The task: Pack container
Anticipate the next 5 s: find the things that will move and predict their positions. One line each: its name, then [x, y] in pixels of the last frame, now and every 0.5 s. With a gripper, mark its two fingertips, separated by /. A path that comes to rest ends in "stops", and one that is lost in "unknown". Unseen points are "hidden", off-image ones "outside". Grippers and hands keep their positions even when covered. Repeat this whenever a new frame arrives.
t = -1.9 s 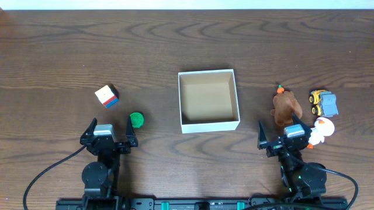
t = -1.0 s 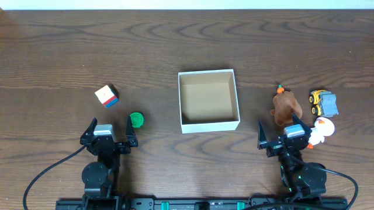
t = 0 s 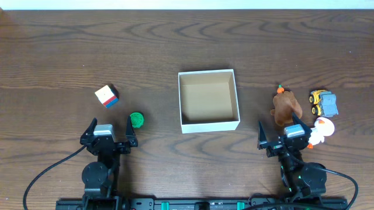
yellow and blue toy truck: [324, 103] [324, 103] [324, 103] [324, 103] [324, 103] [324, 103] [324, 103] [322, 103] [321, 103] [315, 98] [287, 71]
robot's left gripper: [96, 118]/[128, 117] [96, 118]/[128, 117] [98, 124]/[128, 120] [90, 113]/[123, 108] [92, 114]/[124, 108] [94, 114]/[125, 108] stops
robot's right gripper: [259, 121]/[291, 114] [259, 121]/[290, 115] [268, 119]/[298, 120] [314, 97]/[351, 107] [310, 95]/[342, 95] [319, 94]/[349, 95] [312, 99]/[337, 101] [315, 100]/[332, 101] [317, 100]/[330, 101] [317, 99]/[329, 102] [292, 67]/[307, 67]

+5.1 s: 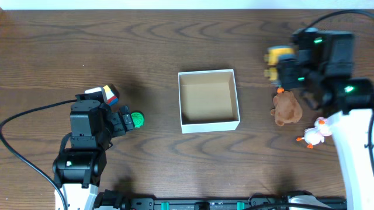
yellow and blue toy truck: [282, 65] [232, 89] [222, 99] [220, 98] [217, 97] [215, 96] [215, 96] [215, 96] [215, 96] hidden hidden
brown capybara plush: [286, 107] hidden [286, 107] [286, 107] [286, 107] [286, 107] [284, 108] [264, 70] [216, 70] [197, 79] [200, 86]
robot's right gripper: [275, 66]/[289, 64] [225, 87]/[238, 87] [215, 94]/[228, 94] [208, 86]/[231, 85] [288, 57]/[325, 64] [278, 106]/[306, 107] [285, 111]/[287, 111] [272, 74]/[273, 74] [212, 76]/[214, 77] [193, 89]/[195, 90] [199, 99]/[201, 99]

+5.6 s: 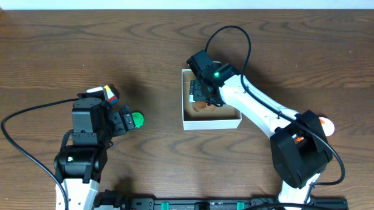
white plush duck: [318, 132] [318, 132] [318, 132] [318, 132] [318, 132] [316, 133] [286, 112] [249, 85] [210, 73] [195, 88] [193, 91]
robot's right gripper: [195, 94]/[217, 96] [203, 68]/[233, 71] [320, 82]/[346, 107] [302, 124]/[323, 146] [302, 124]/[323, 145] [308, 131]/[319, 142] [308, 135]/[308, 135] [271, 76]/[271, 76] [204, 83]/[204, 83] [196, 94]/[196, 94] [184, 98]/[203, 99]

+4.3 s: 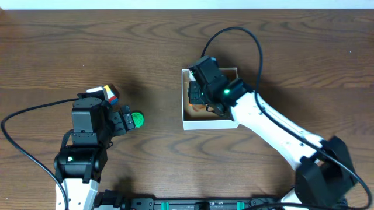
robot's left gripper: [96, 113]/[127, 108] [96, 113]/[127, 108] [96, 113]/[127, 108] [96, 113]/[127, 108] [98, 112]/[129, 107] [108, 123]/[136, 116] [118, 119]/[143, 111] [122, 122]/[147, 115] [123, 123]/[147, 116] [128, 123]/[142, 119] [128, 122]/[141, 118]
robot's right gripper: [196, 91]/[196, 91] [186, 98]/[199, 98] [185, 94]/[205, 94] [189, 88]/[207, 87] [247, 66]/[279, 70] [302, 80]/[333, 93] [297, 81]/[327, 94] stops

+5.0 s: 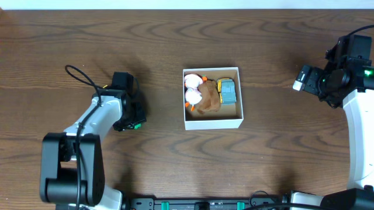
round green toy: [135, 121] hidden hidden [212, 116] stops
multicoloured puzzle cube: [107, 96] [107, 96] [107, 96] [107, 96] [107, 96] [107, 96] [107, 96] [106, 97] hidden [139, 65] [198, 90]
robot's left gripper: [128, 122]/[141, 118] [157, 75]/[172, 75] [205, 100]/[217, 106] [194, 96]/[219, 108] [99, 86]/[128, 74] [90, 103]/[110, 86] [95, 104]/[116, 88] [100, 105]/[114, 94] [106, 107]/[115, 100] [124, 73]/[137, 68] [198, 93]/[210, 100]

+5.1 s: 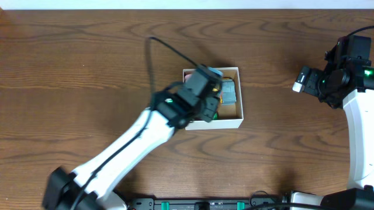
multicoloured puzzle cube: [212, 96] [226, 110] stops
robot's left gripper: [205, 97]/[217, 104] [208, 101]/[230, 117] [172, 72]/[200, 83] [105, 60]/[138, 59] [91, 94]/[124, 89] [89, 137]/[124, 136] stops
robot's right gripper: [296, 83]/[327, 95] [296, 83]/[327, 95] [265, 74]/[296, 77] [242, 55]/[274, 54] [255, 74]/[288, 74] [274, 124]/[307, 128] [274, 132]/[307, 137] [275, 134]/[307, 138] [260, 123]/[292, 115] [258, 121]/[289, 116] [258, 121]/[289, 116]

